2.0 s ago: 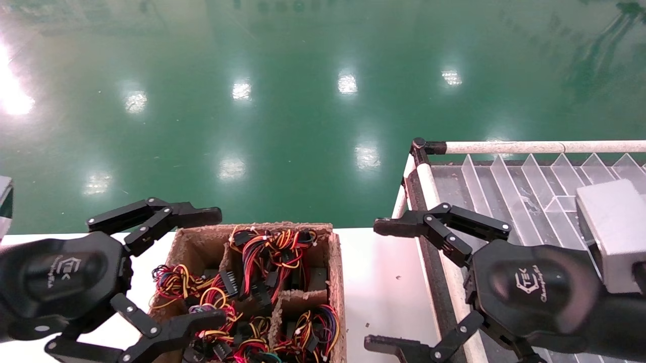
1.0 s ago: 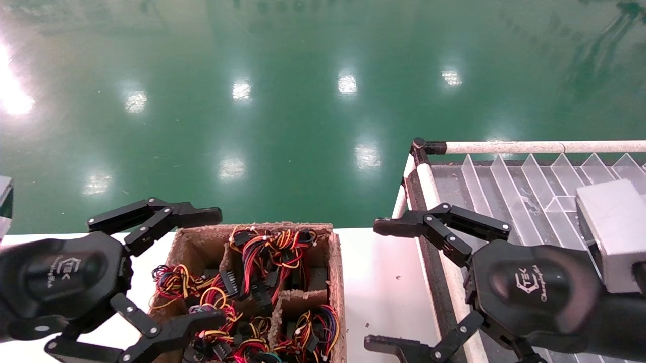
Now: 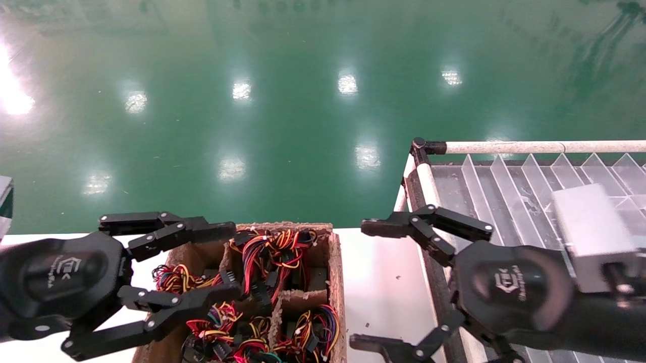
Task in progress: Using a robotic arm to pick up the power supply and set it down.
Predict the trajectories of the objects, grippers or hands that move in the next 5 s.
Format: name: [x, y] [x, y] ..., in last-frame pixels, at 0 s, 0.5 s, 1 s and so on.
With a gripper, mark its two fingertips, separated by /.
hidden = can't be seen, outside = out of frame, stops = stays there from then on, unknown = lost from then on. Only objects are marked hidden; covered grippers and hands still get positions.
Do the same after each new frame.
grey power supply with colored cables: [299, 274] [299, 274] [299, 274] [299, 274] [299, 274] [299, 274] [298, 271] [300, 263] [306, 240] [338, 192] [386, 134]
robot's left gripper: [212, 287]/[210, 235] [217, 269]/[216, 249] [218, 261]/[218, 256] stops
robot's right gripper: [360, 300]/[370, 224] [346, 283]/[358, 219] [328, 270]/[342, 218] [306, 260]/[321, 215] [299, 264]/[311, 225] [302, 255]/[308, 235] [304, 242]/[306, 236] [304, 216]/[306, 212] [313, 156]/[314, 153] [341, 63]/[343, 60] outside

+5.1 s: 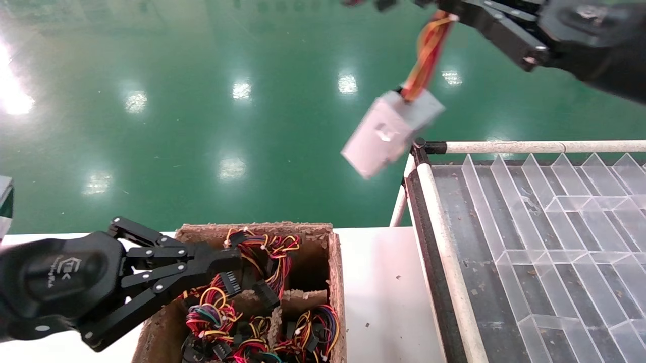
grey power supply with colored cables: [396, 123] [430, 134] [464, 145] [486, 148] [489, 138] [464, 147] [454, 152] [453, 156] stops
robot's right gripper: outside [516, 35]/[519, 32] [536, 55]/[539, 53] [559, 54]/[562, 52] [550, 48]/[554, 46] [495, 63]/[497, 61] [452, 78]/[455, 76] [445, 91]/[448, 88] [440, 95]/[447, 86] [434, 94]/[451, 69] [428, 122]/[452, 83]

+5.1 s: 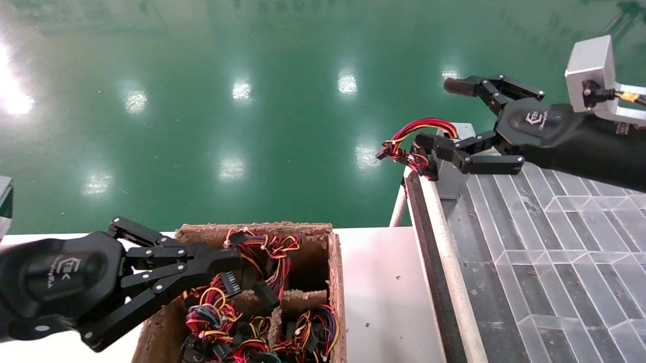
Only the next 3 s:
robot's left gripper: [218, 261]/[218, 257] [218, 264]/[217, 254] [215, 278]/[213, 242] [207, 297]/[204, 229] [201, 306]/[199, 224] stops
robot's right gripper: [426, 128]/[450, 87] [412, 169]/[432, 120] [391, 237]/[404, 175] [373, 319]/[380, 234] [374, 314]/[381, 231] [375, 309]/[382, 228] [375, 308]/[382, 227]

